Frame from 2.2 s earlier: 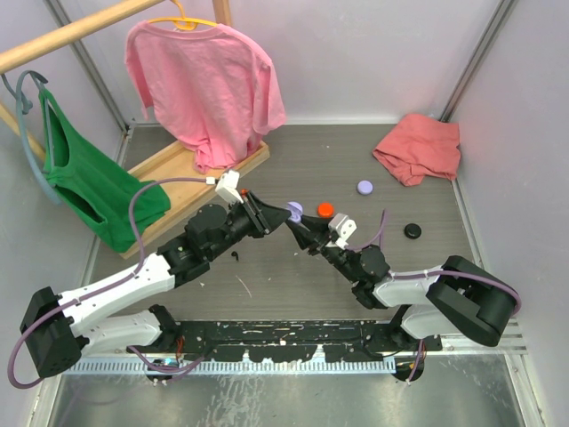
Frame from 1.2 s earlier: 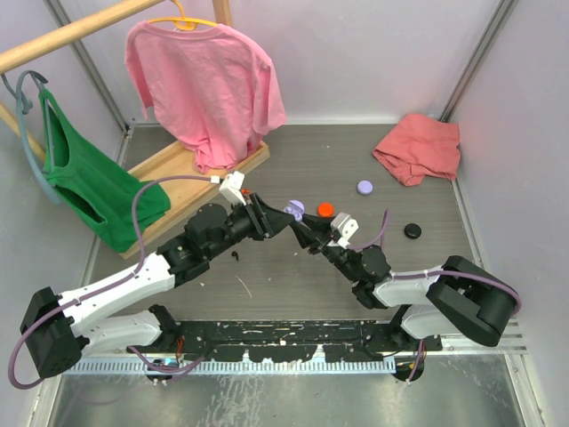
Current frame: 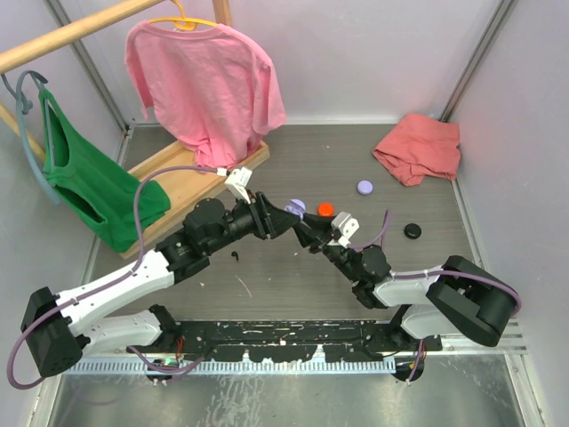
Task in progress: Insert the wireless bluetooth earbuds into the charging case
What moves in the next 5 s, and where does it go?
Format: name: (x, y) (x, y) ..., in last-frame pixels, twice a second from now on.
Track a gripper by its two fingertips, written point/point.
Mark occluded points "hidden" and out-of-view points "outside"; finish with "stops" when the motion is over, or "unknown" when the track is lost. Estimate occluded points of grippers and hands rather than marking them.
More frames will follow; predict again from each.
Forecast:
purple charging case: (295, 209) (296, 209) (295, 212) (291, 219) (287, 224) (285, 227) (289, 227) (314, 218) (352, 219) (367, 227) (368, 229)
robot's left gripper: (290, 214)/(299, 216) (293, 213)/(304, 216) (269, 207)/(288, 215) (270, 213)/(288, 220) (284, 215)/(296, 218) (288, 213)/(297, 216) (276, 213)/(290, 217) (222, 206)/(252, 214) (190, 209)/(223, 219) (178, 211)/(212, 218) (175, 211)/(209, 217)
robot's right gripper: (288, 217)/(295, 210) (288, 217)/(295, 211) (290, 219)/(296, 212) (286, 228)/(289, 220) (280, 232)/(283, 223) (282, 231)/(284, 223) (285, 232)/(287, 225) (307, 221)/(311, 218) (352, 222)/(358, 224) (362, 228)/(368, 232) (364, 228)/(382, 237)

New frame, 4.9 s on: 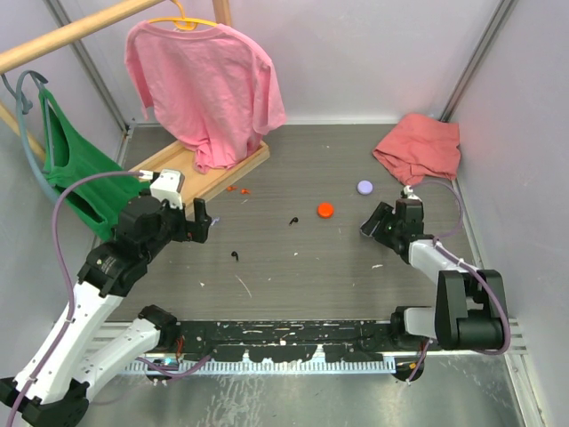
purple charging case: (365, 187) (365, 187) (365, 187) hidden hidden hidden hidden (293, 218) (290, 217) (285, 219) (282, 222)
robot's left gripper: (175, 211)/(209, 217) (172, 211)/(206, 216) (170, 211)/(205, 215) (172, 212)/(206, 216) (173, 212)/(207, 216) (186, 214)/(217, 218) (212, 221)/(237, 216) (243, 220)/(262, 213) (261, 219)/(277, 214) (274, 220)/(286, 219) (278, 219)/(283, 219)
robot's right gripper: (363, 228)/(380, 237) (367, 208)/(391, 217) (360, 191)/(383, 194) (358, 188)/(377, 188) (357, 189)/(373, 189) (338, 195)/(354, 194) (313, 206)/(329, 201) (293, 217)/(307, 208) (282, 224)/(295, 212) (277, 227)/(290, 213) (275, 231)/(286, 216)

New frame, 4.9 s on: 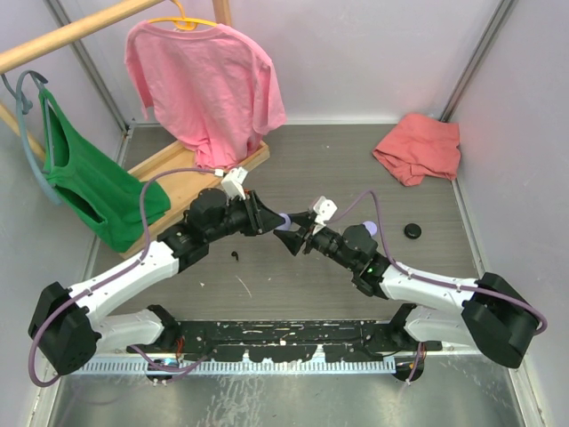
purple charging case: (283, 222) (277, 220) (277, 229) (282, 233) (285, 237) (284, 237) (284, 236) (284, 232) stops
robot's left gripper: (278, 219)/(283, 219) (273, 216)/(278, 217) (275, 224)/(279, 228) (283, 230)/(285, 236) (284, 233)/(285, 239) (280, 229)/(283, 242) (274, 224)/(281, 242) (272, 219)/(282, 236) (269, 216)/(281, 232) (262, 208)/(278, 224) (246, 207)/(269, 221)
robot's right gripper: (275, 230)/(287, 216) (280, 236)/(293, 214) (283, 244)/(288, 222) (281, 248)/(282, 231) (281, 247)/(281, 239) (281, 247)/(281, 239) (281, 246)/(280, 238) (281, 243)/(281, 235) (281, 243)/(281, 234) (282, 246)/(281, 237) (283, 241)/(284, 233)

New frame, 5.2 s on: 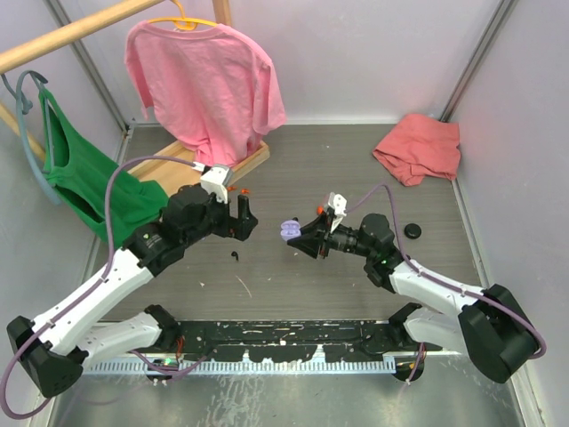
purple charging case: (290, 230) (298, 227) (303, 225) (303, 225) (303, 225) (303, 225) (301, 227) (296, 231) (293, 231) (294, 224) (295, 219)
purple earbud: hidden hidden (215, 221) (215, 221) (217, 221) (219, 222) (220, 224) (221, 226) hidden hidden (277, 212)
robot's left gripper: (228, 210)/(256, 219) (204, 216)/(230, 215) (210, 218)/(228, 216) (212, 217)/(225, 217) (217, 220)/(225, 221) (218, 221)/(223, 221) (219, 220)/(223, 220) (221, 221)/(225, 222) (235, 210)/(239, 210) (256, 213)/(260, 214) (275, 213)/(279, 214)
robot's right gripper: (288, 241)/(291, 234) (298, 237)/(302, 231) (299, 235)/(303, 229) (299, 235)/(303, 229) (299, 235)/(304, 229) (299, 235)/(304, 229) (298, 236)/(303, 231) (293, 242)/(297, 236) (289, 241)/(294, 234) (290, 232)/(295, 225) (290, 228)/(295, 221)

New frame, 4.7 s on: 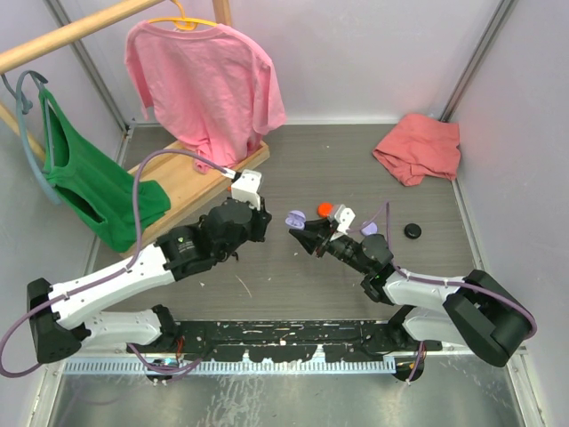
robot's left gripper: (265, 214)/(269, 215) (284, 212)/(288, 213) (295, 214)/(299, 215) (298, 214)/(302, 216) (298, 215)/(302, 217) (295, 217)/(299, 219) (297, 219)/(301, 221) (299, 223)/(303, 226) (299, 224)/(303, 226) (300, 225)/(306, 227) (295, 222)/(307, 226)

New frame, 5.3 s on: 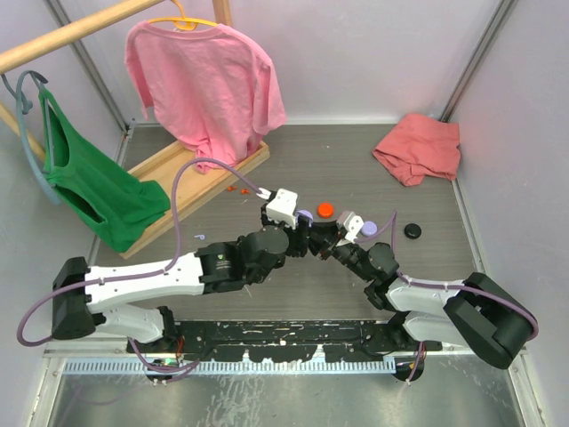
purple earbud: (200, 237) hidden hidden hidden hidden hidden hidden (200, 237) (202, 237) (206, 237) (213, 239)
robot's left gripper: (291, 219)/(310, 226) (274, 205)/(294, 209) (274, 212)/(294, 218) (276, 216)/(297, 224) (279, 219)/(301, 227) (275, 218)/(300, 225) (235, 215)/(263, 219) (197, 225)/(224, 222) (192, 234)/(218, 230) (199, 235)/(220, 232) (213, 242)/(232, 238)

